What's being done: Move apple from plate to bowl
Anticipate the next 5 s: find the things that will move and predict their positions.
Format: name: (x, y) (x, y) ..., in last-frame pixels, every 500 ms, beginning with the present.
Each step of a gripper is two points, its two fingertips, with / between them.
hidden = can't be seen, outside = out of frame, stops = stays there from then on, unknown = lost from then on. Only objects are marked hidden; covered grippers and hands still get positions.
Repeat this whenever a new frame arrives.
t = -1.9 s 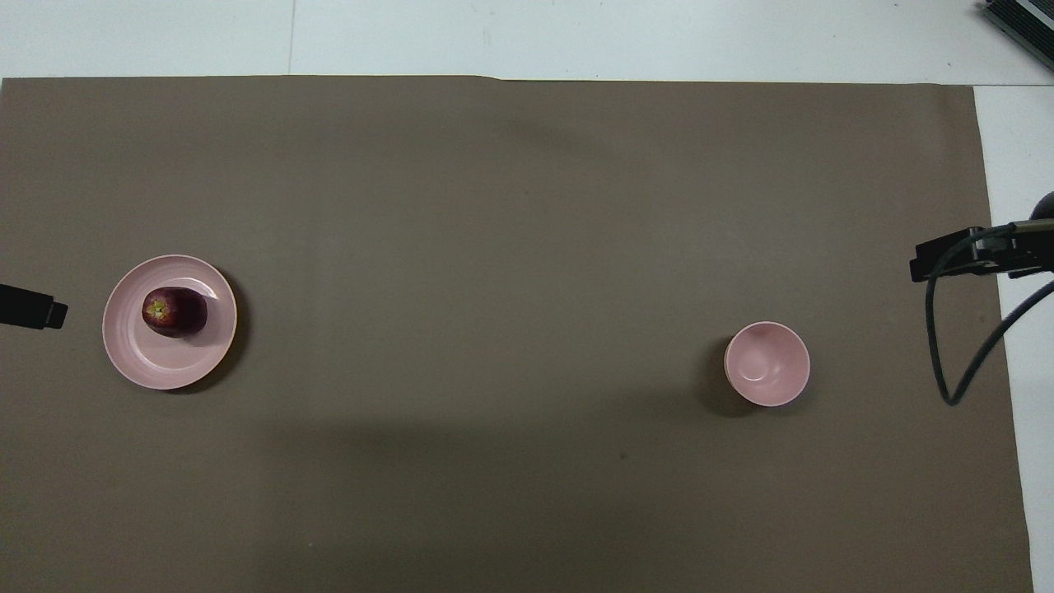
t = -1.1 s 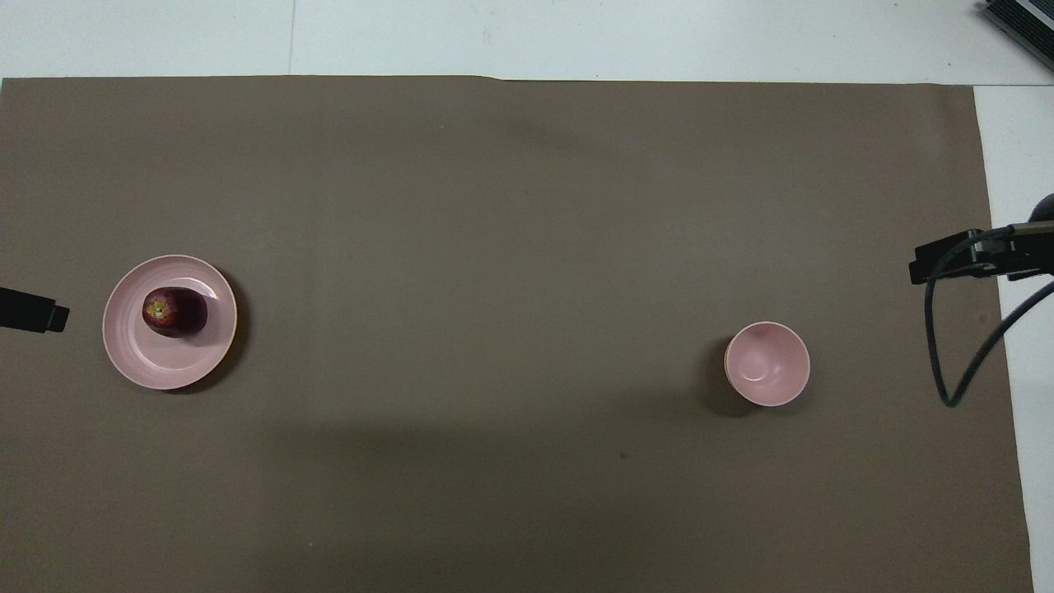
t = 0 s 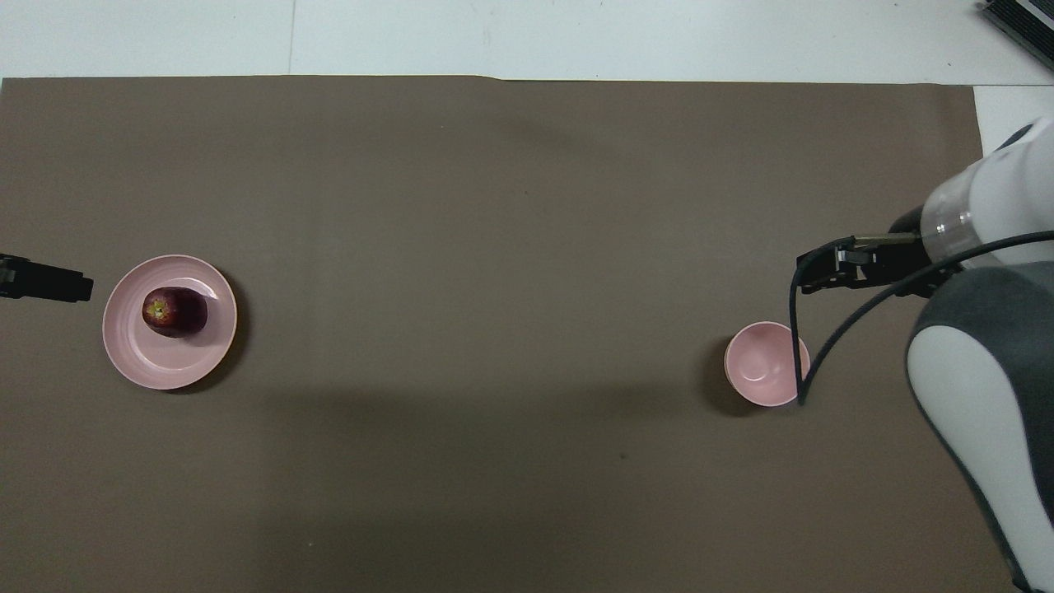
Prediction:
dark red apple: (175, 311) (175, 311) (175, 311) (175, 305) (227, 294) (281, 283) (336, 277) (394, 277) (451, 278) (488, 278) (486, 278)
robot's left gripper: (78, 287)/outside (119, 291)/(42, 283) (174, 300)/(109, 293) (189, 303)/(147, 298) (181, 280)/(140, 274) (256, 265)/(215, 259) (387, 269)/(347, 271) (465, 272)/(425, 277) (489, 262)/(447, 267) (508, 273)/(466, 277) (506, 272)/(464, 276)
robot's right gripper: (896, 286)/(809, 284) (790, 298)/(711, 289) (691, 307)/(620, 295) (649, 320)/(583, 310) (610, 335)/(548, 312) (543, 334)/(499, 281) (497, 317)/(474, 246) (503, 306)/(490, 233) (501, 313)/(488, 243) (486, 315)/(470, 247) (479, 311)/(465, 256)

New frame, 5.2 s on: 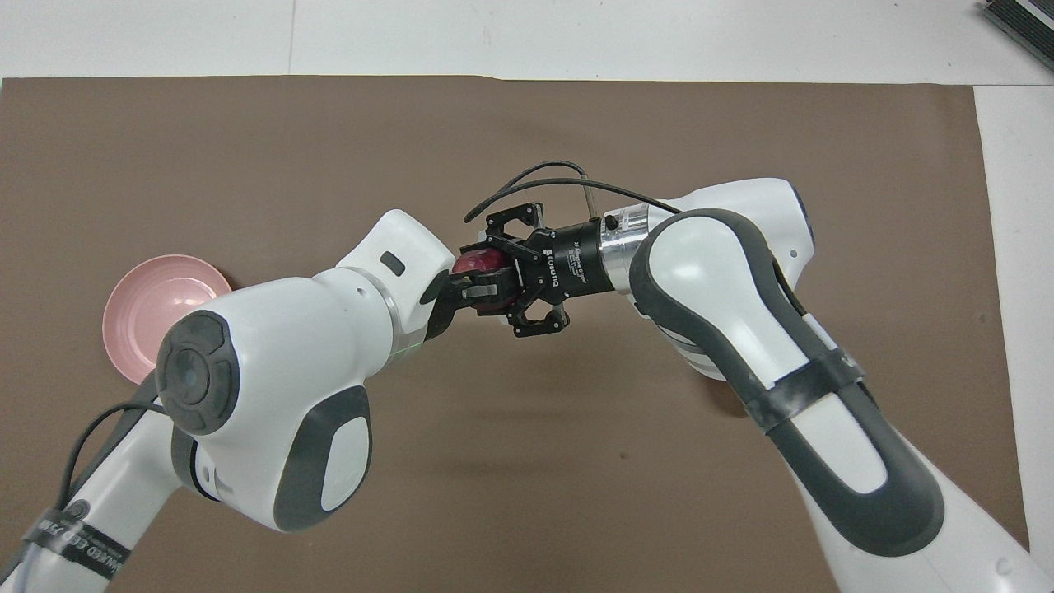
dark red apple: (486, 278) (484, 278) (501, 274) (577, 281) (684, 294) (752, 313) (782, 346) (767, 363) stops
robot's left gripper: (506, 272)/(464, 276) (488, 299)/(420, 307) (362, 287)/(287, 284) (241, 234)/(153, 220) (155, 246)/(61, 228) (142, 288)/(49, 271) (135, 306)/(41, 289) stops
robot's right gripper: (478, 311)/(465, 256) (478, 309)/(466, 256) (525, 296)/(505, 246) (605, 291)/(563, 260) (709, 286)/(656, 281) (775, 298)/(724, 299) (801, 343)/(753, 348) (782, 361)/(739, 365) (805, 349)/(744, 355) (878, 309)/(801, 314) (985, 301)/(892, 300)

